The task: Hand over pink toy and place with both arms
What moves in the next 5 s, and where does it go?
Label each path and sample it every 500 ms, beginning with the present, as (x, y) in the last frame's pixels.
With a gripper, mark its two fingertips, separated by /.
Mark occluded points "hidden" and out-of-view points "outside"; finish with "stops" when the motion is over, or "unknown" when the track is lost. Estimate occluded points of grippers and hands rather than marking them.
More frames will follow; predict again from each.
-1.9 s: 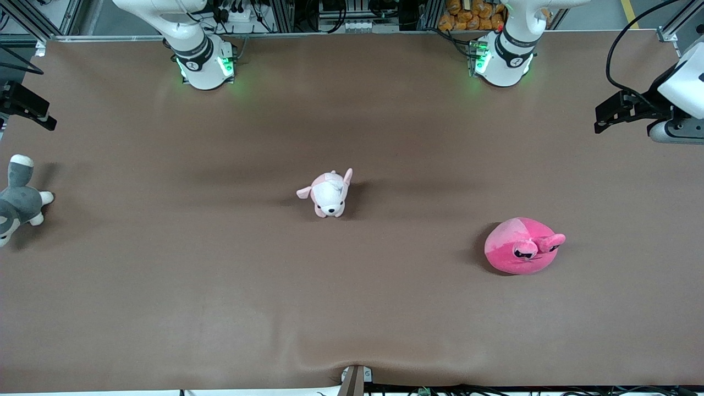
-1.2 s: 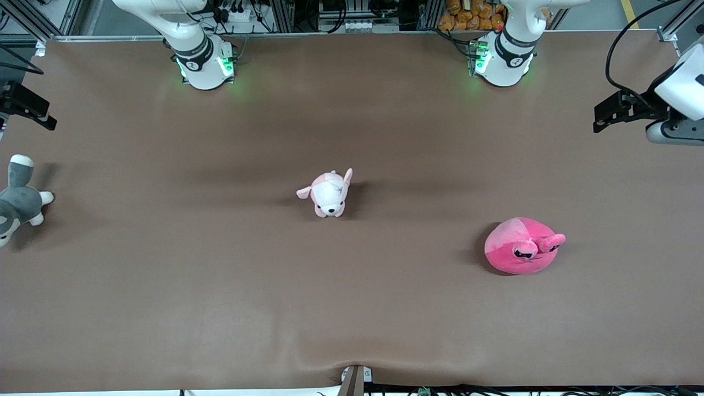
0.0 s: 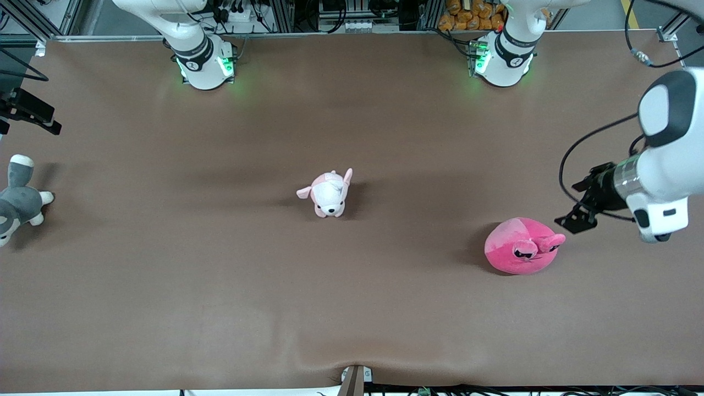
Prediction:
round bright pink plush toy: (523, 245) (523, 245) (523, 245) (523, 245) (531, 251) (500, 244) (449, 230) (396, 212) (343, 194) (336, 192) (332, 191)
robot's left gripper: (562, 222)/(577, 189) (555, 251)/(552, 214) (550, 258)/(544, 224) (553, 254)/(548, 227) (553, 247)/(552, 241) (543, 247)/(542, 242) (462, 215)/(461, 209) (385, 188)/(384, 182) (348, 178)/(347, 172) (337, 171)/(337, 166) (338, 172)/(338, 167)
robot's right gripper: (9, 130)/(58, 130) (10, 131)/(59, 131) (10, 131)/(59, 131) (11, 133)/(59, 133) (32, 152)/(77, 152) (80, 172)/(122, 172) (145, 166)/(174, 184) (227, 149)/(238, 186) (290, 153)/(293, 194) (300, 161)/(304, 188) (299, 175)/(300, 180)

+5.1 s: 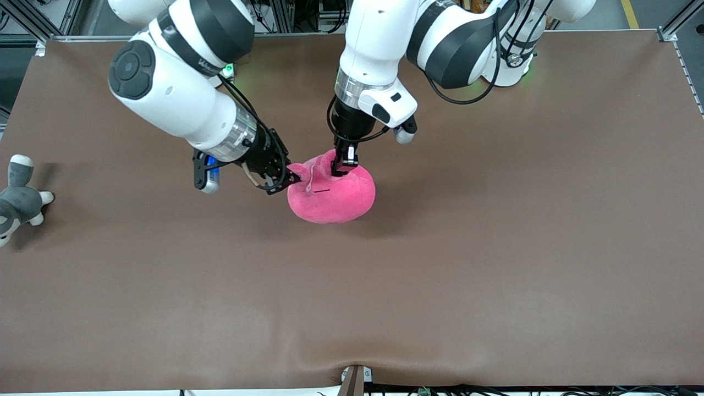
round bright pink plush toy: (331, 190) (262, 196) (217, 210) (156, 221) (148, 217) stops
robot's left gripper: (338, 173)/(338, 167) (342, 182)/(340, 165) (378, 212)/(375, 178) (425, 231)/(432, 196) (455, 245)/(465, 210) (475, 245)/(493, 214) (508, 217)/(537, 194) (543, 194)/(582, 184) (571, 166)/(615, 166) (604, 140)/(651, 145) (601, 134)/(648, 140)
robot's right gripper: (297, 175)/(298, 180) (240, 183)/(240, 188) (186, 196)/(186, 201) (120, 213)/(121, 218) (114, 213)/(115, 217) (88, 197)/(96, 220) (47, 162)/(65, 189) outside/(28, 123) (16, 113)/(64, 115) (28, 111)/(76, 109) (12, 113)/(63, 113)

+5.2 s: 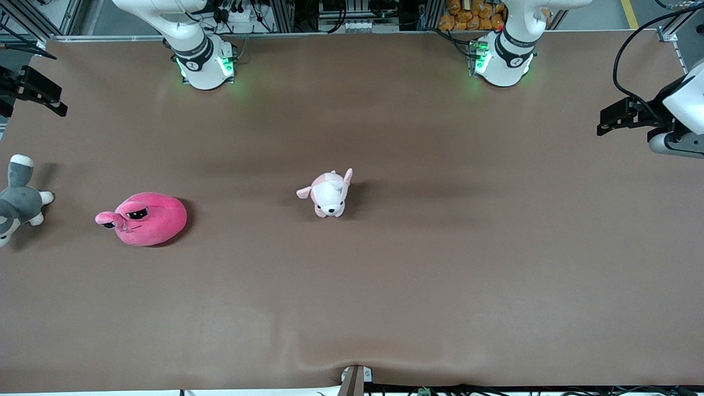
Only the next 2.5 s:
robot's left gripper: (602, 134)/(649, 139) (611, 128)/(659, 130) (619, 128)/(670, 131) (608, 129)/(658, 129) stops

